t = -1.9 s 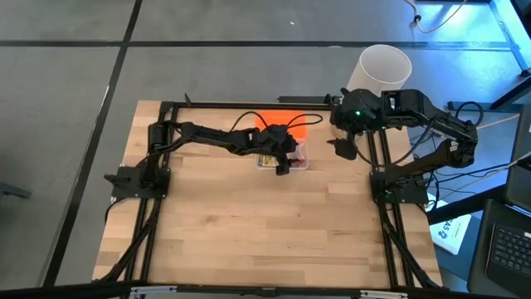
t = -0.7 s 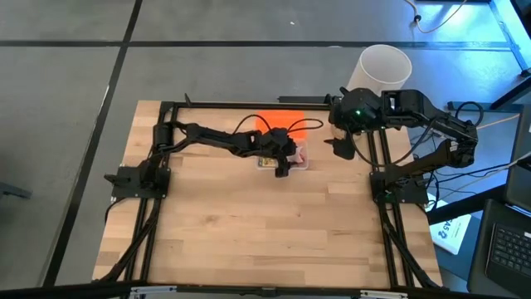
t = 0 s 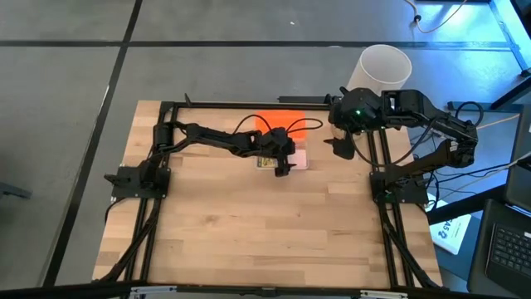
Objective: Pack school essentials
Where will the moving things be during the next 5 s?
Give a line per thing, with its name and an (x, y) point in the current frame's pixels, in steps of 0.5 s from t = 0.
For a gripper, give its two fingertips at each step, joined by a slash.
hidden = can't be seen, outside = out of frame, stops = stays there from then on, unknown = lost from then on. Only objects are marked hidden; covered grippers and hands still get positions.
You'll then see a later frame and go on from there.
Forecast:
robot's left gripper: (295, 145)/(296, 164) (292, 135)/(295, 155) (262, 119)/(270, 134) (250, 118)/(263, 128) (247, 138)/(258, 152) stops
robot's right gripper: (324, 141)/(329, 117) (324, 141)/(329, 117) (324, 141)/(329, 117) (324, 141)/(329, 117) (324, 141)/(329, 117) (324, 141)/(329, 117) (313, 135)/(322, 115) (303, 126)/(317, 115) (296, 131)/(309, 122) stops

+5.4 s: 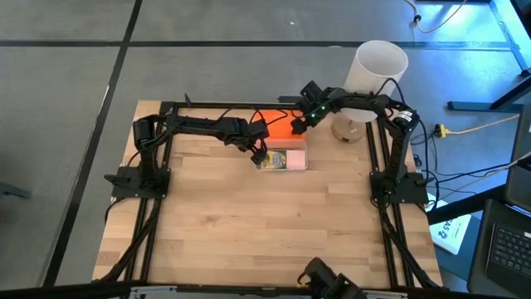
clear pencil case with orange lid: (280, 141) (276, 143) (273, 145) (272, 146) (271, 146) (270, 147) (270, 148) (270, 148) (270, 149) (270, 149) (272, 153)
yellow crayon box: (273, 159) (271, 163) (270, 165) (269, 166) (268, 167) (267, 168) (267, 169) (268, 170) (269, 171) (270, 172) (277, 174)
robot's left gripper: (246, 141)/(259, 155) (246, 142)/(258, 155) (243, 144)/(256, 157) (241, 149)/(252, 163) (240, 150)/(252, 164) (240, 150)/(252, 164) (240, 150)/(251, 165) (240, 150)/(252, 165) (241, 154)/(252, 168) (241, 152)/(252, 167) (229, 137)/(241, 152)
robot's right gripper: (292, 133)/(303, 127) (290, 140)/(299, 132) (287, 138)/(295, 129) (284, 130)/(294, 120) (281, 133)/(290, 124) (278, 137)/(286, 128) (277, 139)/(286, 130) (280, 138)/(289, 129) (284, 134)/(287, 130) stops

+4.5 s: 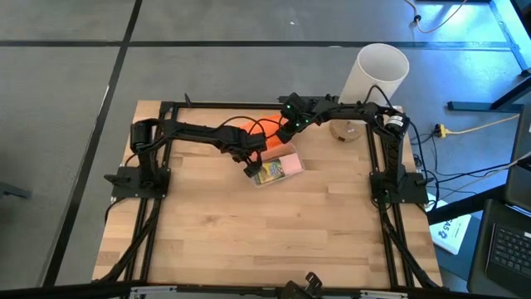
clear pencil case with orange lid: (270, 149) (272, 153) (275, 155) (277, 156) (278, 157) (279, 156) (278, 154) (277, 156) stops
pink sticky note pad: (291, 164) (297, 163) (301, 161) stops
yellow crayon box: (270, 172) (277, 174) (284, 176) (286, 176) (288, 176) (289, 176) (288, 174) (287, 176) (287, 177) stops
robot's left gripper: (241, 152)/(252, 167) (229, 137)/(241, 152) (229, 130)/(239, 143) (239, 144)/(245, 152) (240, 148)/(247, 156) (245, 150)/(251, 158) (245, 150)/(251, 158) (246, 152)/(252, 160) (246, 152)/(252, 160) (247, 154)/(252, 163) (249, 157)/(252, 166)
robot's right gripper: (285, 132)/(286, 131) (284, 132)/(285, 131) (284, 131)/(285, 131) (284, 131)/(285, 131) (284, 130)/(284, 130) (283, 131)/(284, 130) (281, 127)/(282, 126) (280, 130)/(280, 129) (279, 132)/(281, 130) (279, 131)/(284, 126) (278, 117)/(283, 111)

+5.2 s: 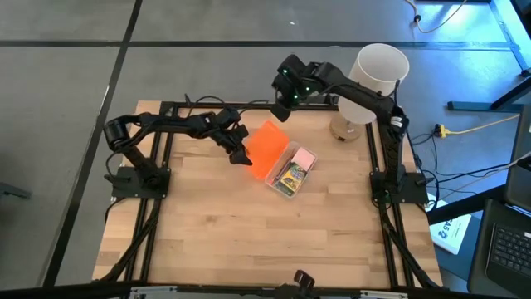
clear pencil case with orange lid: (280, 159) (285, 162) (291, 165) (295, 169) (296, 171) (296, 172) (297, 172) (290, 171) (278, 170) stops
robot's left gripper: (249, 155)/(252, 165) (258, 160)/(258, 172) (269, 164)/(265, 180) (275, 172)/(269, 189) (272, 163)/(266, 179) (252, 148)/(250, 167) (244, 144)/(244, 164) (242, 145)/(243, 164) (242, 146)/(242, 164) (237, 151)/(236, 168) (209, 134)/(211, 154)
robot's right gripper: (275, 112)/(280, 105) (267, 108)/(272, 99) (267, 110)/(271, 102) (270, 112)/(274, 104) (292, 127)/(295, 118) (300, 149)/(302, 140) (302, 166)/(304, 158) (301, 169)/(304, 160) (277, 167)/(277, 158) (277, 147)/(277, 145) (293, 129)/(293, 129)

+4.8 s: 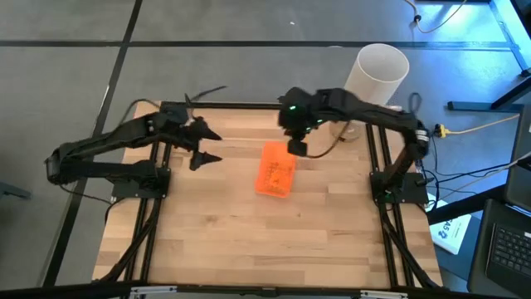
robot's left gripper: (223, 141)/(223, 160) (192, 126)/(196, 147) (172, 125)/(178, 143) (173, 122)/(179, 140) (188, 124)/(195, 142) (201, 130)/(206, 147) (205, 135)/(211, 153) stops
robot's right gripper: (283, 135)/(283, 135) (307, 127)/(307, 127) (330, 134)/(330, 134) (344, 134)/(344, 134) (349, 138)/(349, 138) (338, 148)/(338, 147) stops

